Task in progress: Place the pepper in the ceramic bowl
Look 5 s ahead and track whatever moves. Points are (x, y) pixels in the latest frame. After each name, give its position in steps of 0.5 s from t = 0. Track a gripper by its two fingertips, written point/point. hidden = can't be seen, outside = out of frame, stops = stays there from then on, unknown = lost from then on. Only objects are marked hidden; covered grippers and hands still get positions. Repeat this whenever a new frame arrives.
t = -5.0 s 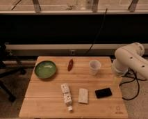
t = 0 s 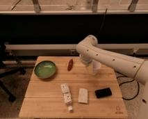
robot's right gripper: (89, 74)/(80, 62) (87, 73)/(78, 62) (85, 73)/(76, 62) (84, 72)/(75, 62) (82, 72)/(73, 62) (81, 72)/(72, 62) (79, 72)/(71, 62) (78, 72)/(70, 62) (77, 73)/(70, 63) (77, 73)/(69, 63) (76, 71)/(67, 62)

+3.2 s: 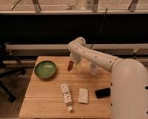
red pepper: (71, 65) (71, 65) (71, 65) (71, 65) (71, 65) (71, 65) (70, 65) (69, 64) (68, 64) (67, 64) (66, 63)
robot's right gripper: (79, 72)/(71, 62) (78, 72)/(70, 62) (77, 73)/(70, 63) (77, 72)/(69, 62) (76, 71)/(67, 62) (74, 70)/(65, 62) (74, 70)/(65, 63) (72, 70)/(67, 67) (70, 67)/(69, 67) (69, 66)/(68, 66) (68, 66)/(67, 66)

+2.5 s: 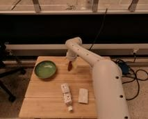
red pepper: (71, 65) (70, 65) (69, 64) (68, 64) (67, 64) (66, 63) (66, 63) (65, 63) (64, 62) (63, 62) (62, 62)
robot's right gripper: (74, 70)/(65, 62) (74, 70)/(65, 63) (72, 70)/(67, 67) (70, 67)/(69, 67) (69, 66)/(68, 66) (68, 66)/(67, 66) (67, 66)/(66, 65) (66, 65)/(65, 65) (65, 65)/(64, 65) (63, 65)/(63, 65) (62, 65)/(61, 64)

